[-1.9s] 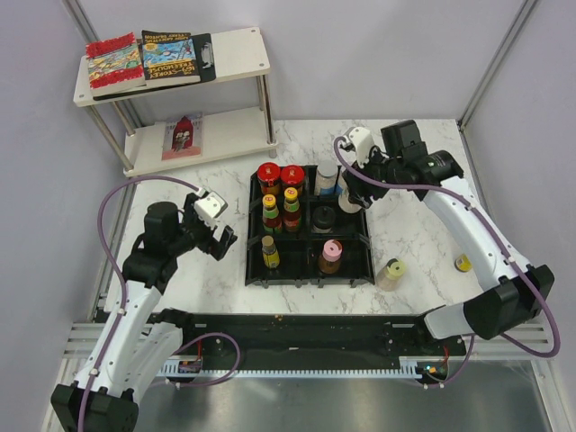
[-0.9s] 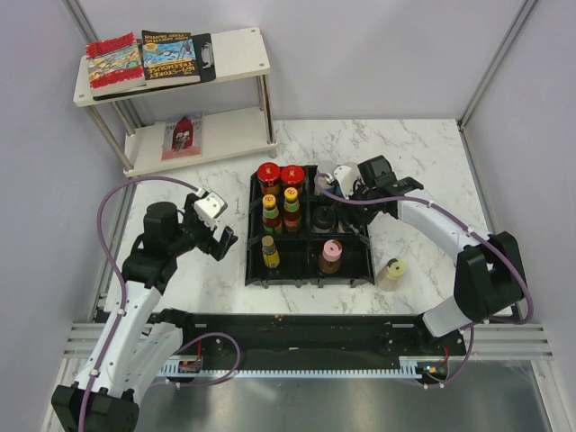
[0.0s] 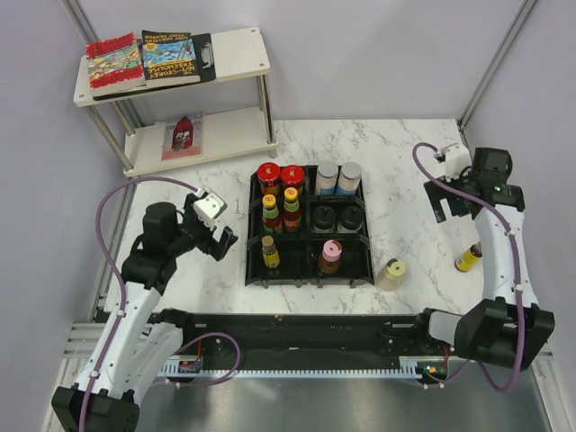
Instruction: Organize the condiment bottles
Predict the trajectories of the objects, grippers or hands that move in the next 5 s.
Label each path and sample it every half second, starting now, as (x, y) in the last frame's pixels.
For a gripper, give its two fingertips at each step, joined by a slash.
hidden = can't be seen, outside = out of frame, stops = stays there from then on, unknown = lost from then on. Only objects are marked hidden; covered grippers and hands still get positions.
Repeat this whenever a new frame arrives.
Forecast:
small yellow-label bottle: (468, 258) (468, 258) (468, 258) (468, 257) (449, 235) (418, 214) (355, 204) (352, 286) (360, 344) (341, 332) (313, 322)
robot's right gripper: (436, 212)/(468, 199) (462, 245)/(492, 237) (464, 257)/(486, 252) (470, 256)/(482, 252) (466, 243)/(477, 238) (417, 211)/(426, 202) (363, 204)/(369, 194) (362, 194)/(362, 194) (364, 206)/(364, 206) (370, 235)/(377, 211) (363, 292)/(350, 261)

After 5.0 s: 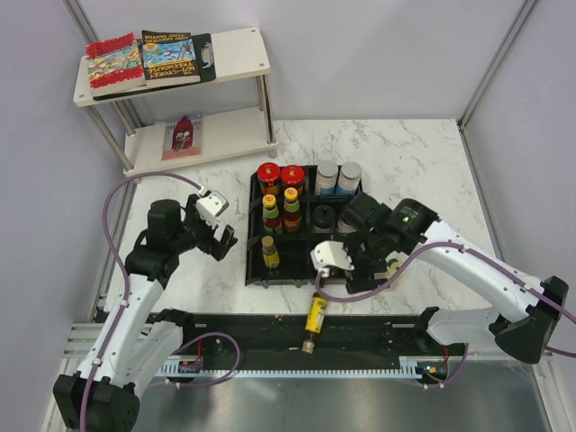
small yellow-label bottle: (314, 322) (296, 325) (290, 326) hidden hidden hidden hidden hidden (286, 244) (292, 254) (295, 260)
robot's right gripper: (364, 290)/(352, 258) (334, 317)/(310, 292) (312, 328)/(286, 308) (305, 332)/(283, 316) (302, 328)/(290, 319) (287, 316)/(278, 303) (269, 278)/(266, 263) (271, 250)/(271, 234) (281, 246)/(281, 231) (285, 254)/(285, 241) (289, 262)/(289, 250)

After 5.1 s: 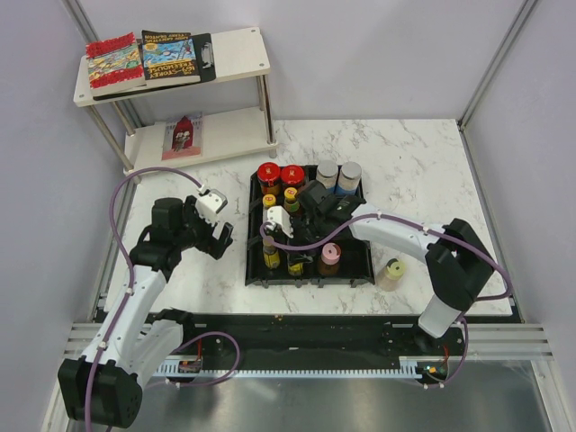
yellow-lidded spice jar: (391, 274) (391, 274) (391, 274) (391, 274) (390, 274) (391, 273) (385, 243) (358, 252) (350, 259) stops
robot's left gripper: (208, 222)/(231, 239) (208, 221)/(232, 239) (209, 221)/(233, 240) (211, 221)/(234, 240) (212, 221)/(235, 240) (212, 221)/(235, 240) (212, 221)/(235, 241) (212, 222)/(235, 241) (212, 222)/(235, 241) (212, 222)/(235, 241) (183, 182)/(214, 201)
robot's right gripper: (289, 263)/(289, 251) (293, 269)/(289, 240) (321, 231)/(326, 197) (389, 271)/(396, 241) (393, 282)/(400, 255) (392, 277)/(396, 263) (392, 241)/(397, 224) (362, 259)/(364, 242) (352, 264)/(355, 248) (351, 257)/(360, 226) (391, 176)/(427, 154)

